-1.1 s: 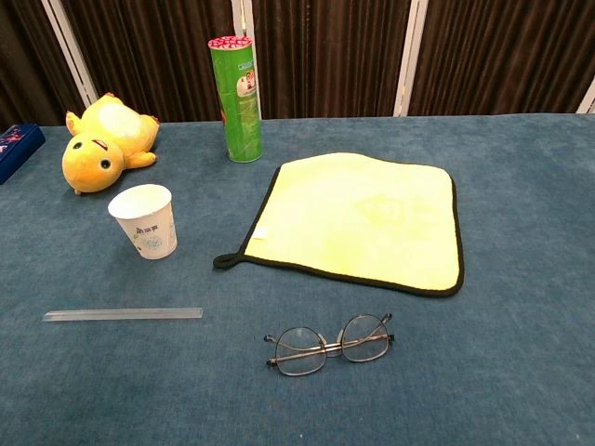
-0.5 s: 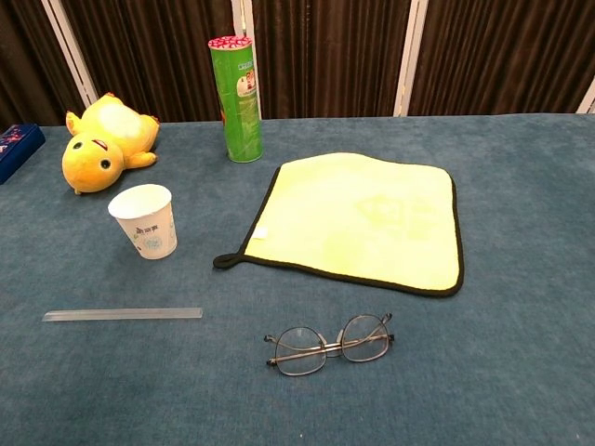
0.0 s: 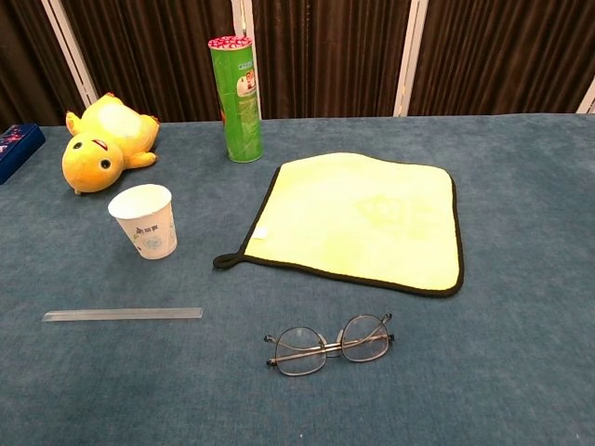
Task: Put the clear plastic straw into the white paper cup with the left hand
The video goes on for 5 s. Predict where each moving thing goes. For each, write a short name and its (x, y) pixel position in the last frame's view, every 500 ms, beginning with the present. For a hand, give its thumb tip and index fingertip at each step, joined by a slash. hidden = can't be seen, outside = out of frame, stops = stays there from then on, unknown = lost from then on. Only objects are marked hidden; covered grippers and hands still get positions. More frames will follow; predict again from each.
clear plastic straw: (123, 314) (123, 314) (123, 314) (123, 314) (122, 315) (120, 311) (117, 277) (116, 190) (105, 105) (96, 87) (115, 117)
left robot hand: outside outside (61, 297)/(70, 273) (114, 318)/(125, 298) (129, 324)/(139, 307) (129, 318)/(137, 304) (130, 284)/(137, 271) (119, 197)/(124, 183) (106, 116)/(107, 101) (101, 99)/(103, 87) (119, 125)/(122, 112)

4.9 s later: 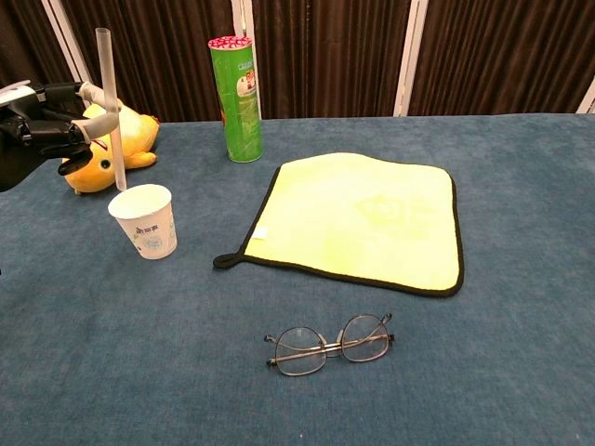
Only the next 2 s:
clear plastic straw: (113, 111) (124, 142) (158, 180) (163, 188) (163, 188)
left robot hand: (117, 119)/(120, 106) (127, 148)/(128, 137) (128, 171)/(130, 152) (78, 161)/(84, 127) outside

